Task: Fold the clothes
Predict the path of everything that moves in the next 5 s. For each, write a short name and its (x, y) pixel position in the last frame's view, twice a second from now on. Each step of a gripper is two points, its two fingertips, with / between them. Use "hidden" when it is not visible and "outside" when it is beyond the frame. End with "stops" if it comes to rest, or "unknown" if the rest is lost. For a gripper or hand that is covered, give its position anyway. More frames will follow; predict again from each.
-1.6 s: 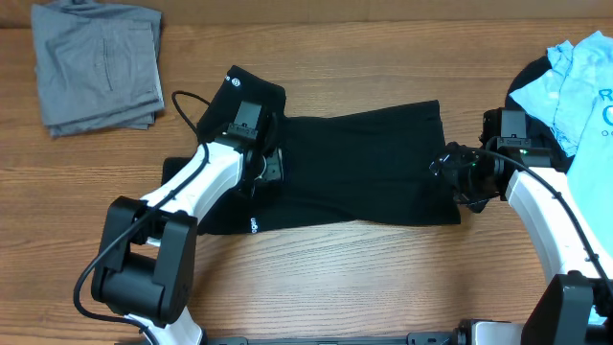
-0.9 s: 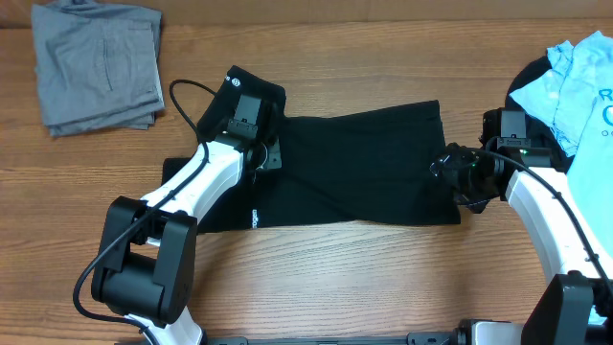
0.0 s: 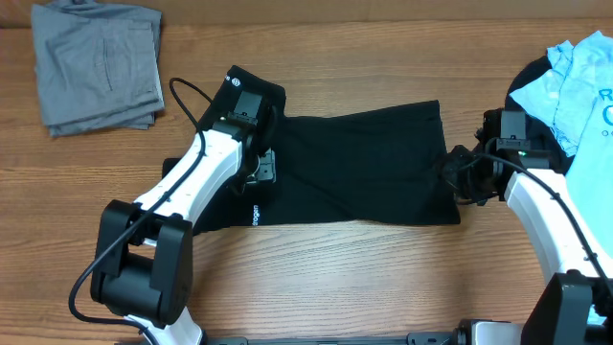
robot's left gripper: (237, 179)/(266, 177) (235, 204)/(239, 204) (209, 224)/(210, 224) (201, 245)/(201, 245) (190, 227)/(195, 225) (182, 134)/(230, 121) (201, 65)/(245, 61) (214, 84)/(253, 86) (217, 78)/(252, 81) (228, 80)/(241, 81) (229, 81)/(241, 82)
robot's right gripper: (442, 177)/(445, 180) (434, 197)/(434, 197) (432, 205)/(432, 205) (443, 215)/(443, 215) (464, 211)/(464, 211) (445, 97)/(481, 123) (427, 100)/(463, 121) (428, 108)/(465, 128) (428, 109)/(466, 128) (430, 94)/(466, 112) (419, 115)/(453, 128)

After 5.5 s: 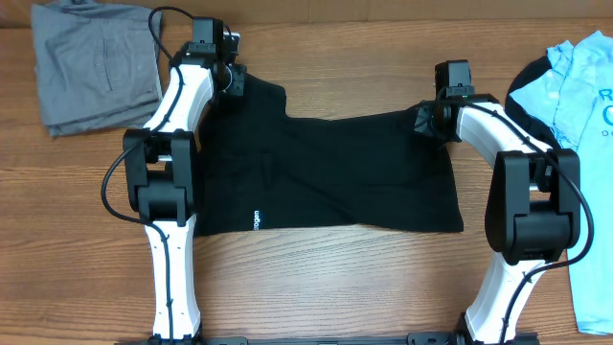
black t-shirt: (311, 169) (310, 170) (309, 173) (306, 183) (304, 193) (302, 198) (300, 200) stops
robot's left gripper: (229, 81)/(240, 82) (232, 87)/(232, 87) (219, 87)/(219, 87) (203, 125)/(203, 125) (189, 157)/(190, 157) (190, 183)/(191, 183) (193, 209)/(193, 209) (192, 217)/(194, 217) (183, 225)/(202, 224) (214, 184)/(223, 183) (266, 189)/(266, 189)
robot's right gripper: (425, 124)/(438, 127) (436, 128)/(436, 128) (441, 136)/(442, 136) (450, 149)/(450, 149) (454, 167)/(454, 167) (457, 183)/(457, 183) (457, 196)/(457, 196) (454, 213)/(457, 214) (436, 206)/(480, 225) (426, 188)/(438, 193) (419, 210)/(421, 210)

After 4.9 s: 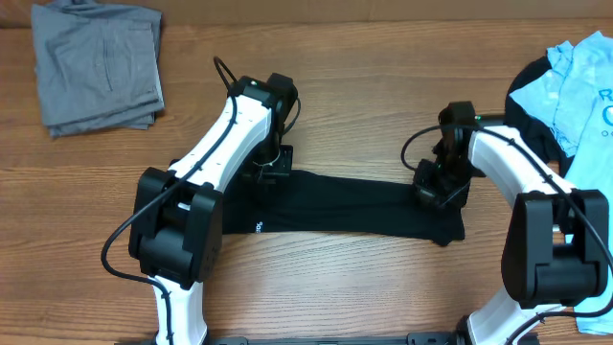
black t-shirt: (299, 202) (297, 204) (281, 205) (244, 206) (244, 206) (244, 206) (243, 206) (256, 206) (281, 204) (289, 204) (277, 204)
robot's left gripper: (268, 186)/(268, 186) (245, 209)/(246, 209) (211, 210)/(213, 209) (166, 208)/(169, 206) (150, 167)/(165, 159) (188, 159)/(233, 145) (204, 158)/(252, 150) stops
robot's right gripper: (421, 205)/(422, 206) (418, 212)/(419, 213) (416, 204)/(417, 205) (413, 171)/(436, 181) (401, 179)/(441, 192) (384, 203)/(419, 217) (379, 220)/(390, 224) (388, 222)/(389, 222) (433, 211)/(434, 212) (436, 194)/(436, 194) (381, 198)/(381, 198)

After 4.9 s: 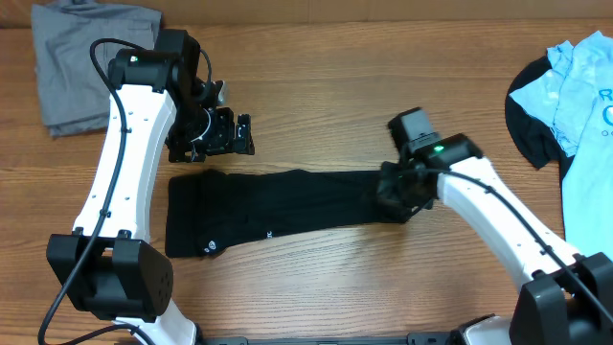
robot's right gripper: (392, 198)/(393, 198) (352, 201)/(352, 201) (330, 203)/(336, 203) (302, 213)/(334, 212) (315, 194)/(349, 195) (329, 189)/(368, 191) (335, 183)/(376, 187) (322, 193)/(337, 194) (285, 196)/(314, 196) (299, 195)/(332, 195) (302, 207)/(302, 207)

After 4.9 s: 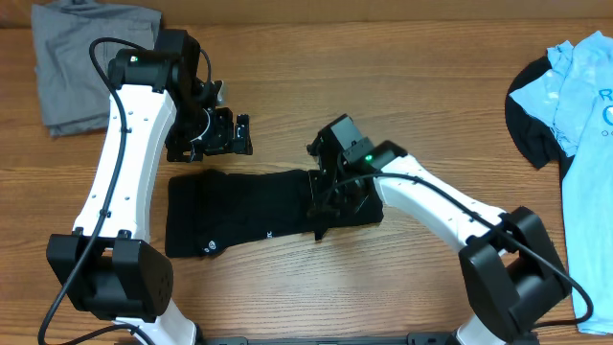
robot's left gripper: (203, 157)/(251, 150) (203, 157)/(251, 150) (203, 156)/(251, 149) (208, 171)/(253, 164) (208, 175)/(254, 168) (208, 174)/(254, 167) (209, 173)/(254, 166) (207, 173)/(252, 166) (126, 184)/(168, 162) (113, 192)/(154, 172) (150, 223)/(185, 202)
robot's right gripper: (303, 205)/(304, 205) (315, 195)/(315, 195) (302, 193)/(305, 193) (310, 227)/(316, 228) (315, 226)/(320, 228) (299, 182)/(307, 186) (301, 187)/(313, 192) (303, 179)/(320, 183) (333, 188)/(373, 188) (338, 191)/(379, 188) (338, 190)/(379, 186)

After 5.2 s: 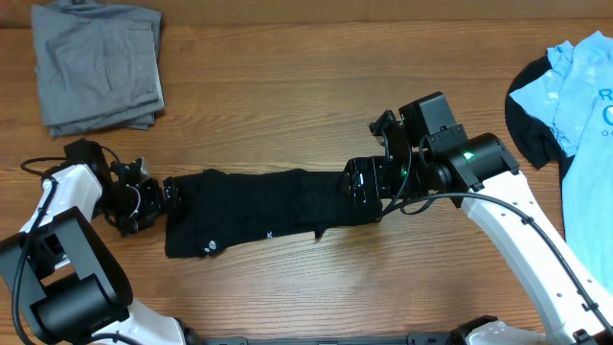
black t-shirt: (270, 204) (270, 204) (275, 203) (266, 200) (257, 197) (248, 194) (274, 196) (279, 196) stops
robot's left gripper: (155, 223)/(189, 204) (170, 223)/(200, 206) (194, 212)/(220, 203) (205, 213)/(206, 213) (169, 179)/(169, 179) (232, 173)/(232, 173) (287, 172)/(295, 173) (310, 176)/(315, 176) (326, 181)/(340, 183) (166, 149)/(218, 134) (146, 186)/(195, 166)
robot's right gripper: (338, 190)/(379, 186) (338, 190)/(379, 186) (338, 190)/(379, 186) (338, 190)/(379, 186) (334, 197)/(372, 192) (318, 212)/(351, 214) (314, 213)/(348, 217) (317, 211)/(351, 218) (350, 175)/(381, 189) (318, 186)/(352, 197) (268, 205)/(305, 217)

